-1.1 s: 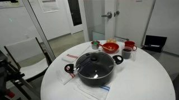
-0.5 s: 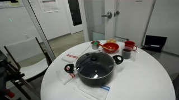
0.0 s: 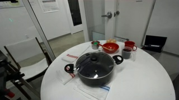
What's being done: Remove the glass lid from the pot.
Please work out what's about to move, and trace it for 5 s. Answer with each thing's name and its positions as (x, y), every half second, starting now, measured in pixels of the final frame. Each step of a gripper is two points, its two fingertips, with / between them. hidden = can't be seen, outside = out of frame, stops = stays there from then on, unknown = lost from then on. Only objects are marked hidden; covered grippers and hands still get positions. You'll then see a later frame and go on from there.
glass lid with black knob: (95, 65) (95, 65) (95, 65) (95, 65) (95, 65) (95, 65) (95, 65) (95, 65) (95, 63) (93, 58) (92, 52)
gripper: outside (64, 4)/(52, 6) (85, 25)/(73, 23) (92, 39)/(81, 36) (94, 50)/(83, 45) (96, 57)/(86, 51) (98, 61)/(89, 55) (98, 61)/(92, 57) (98, 61)/(92, 57) (98, 58)/(93, 54) (96, 49)/(90, 47)

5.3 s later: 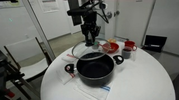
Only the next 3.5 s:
glass lid with black knob: (91, 49) (84, 41) (78, 38) (77, 40) (74, 48) (75, 51) (76, 54) (76, 57)
gripper: (93, 44)/(88, 42) (85, 35)/(80, 35) (80, 32)/(75, 33) (79, 35)/(74, 35) (76, 44)/(71, 44) (78, 50)/(74, 50) (78, 53)/(74, 54) (81, 50)/(73, 50)

